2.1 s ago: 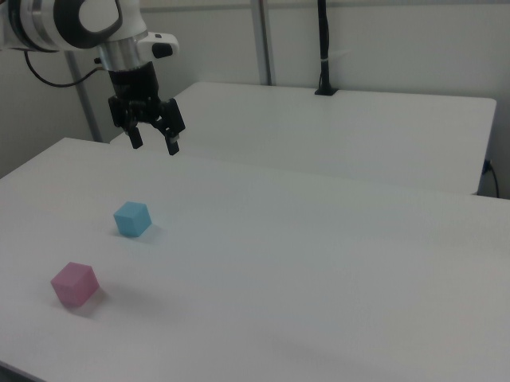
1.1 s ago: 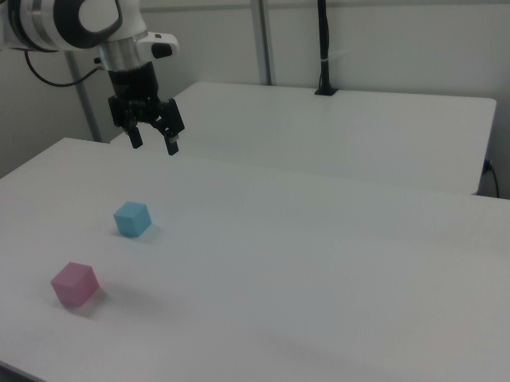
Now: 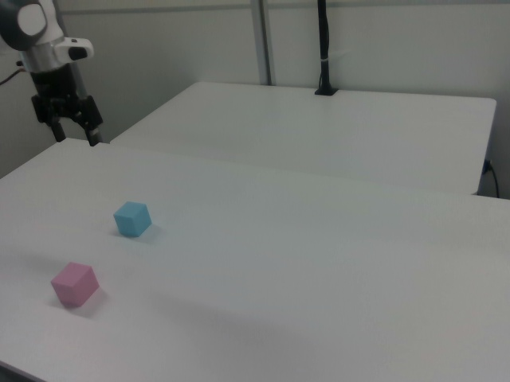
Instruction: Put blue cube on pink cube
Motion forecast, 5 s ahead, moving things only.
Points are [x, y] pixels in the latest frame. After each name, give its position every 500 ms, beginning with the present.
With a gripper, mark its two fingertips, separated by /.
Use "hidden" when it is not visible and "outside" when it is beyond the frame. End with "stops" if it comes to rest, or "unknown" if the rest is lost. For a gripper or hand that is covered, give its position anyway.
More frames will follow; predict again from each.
blue cube: [132, 219] [132, 219] [132, 219] [132, 219] [132, 219] [134, 218] [135, 217] [125, 182] [114, 147] [83, 171] [53, 195]
gripper: [95, 146]/[64, 143] [117, 154]/[88, 150] [129, 181]/[101, 178] [140, 203]/[113, 199] [143, 216]/[117, 212] [144, 224]/[120, 221] [146, 223]/[128, 221] [132, 172]/[114, 171] [124, 153]/[105, 152] [92, 165]/[72, 164] [54, 199]/[32, 197]

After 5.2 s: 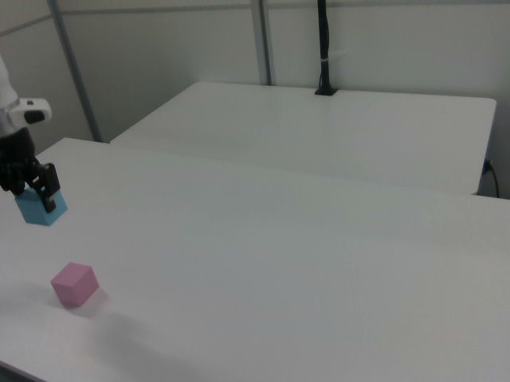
blue cube: [41, 205] [48, 226] [55, 248] [61, 256] [65, 262] stops
gripper: [52, 211]/[30, 209] [60, 243]/[40, 239] [65, 255]/[46, 251] [72, 265]/[53, 260] [76, 272]/[57, 267] [80, 270]/[50, 262] [71, 239]/[40, 233] [51, 183]/[19, 178] [102, 151]/[69, 145] [155, 154]/[123, 147] [170, 154]/[138, 150]

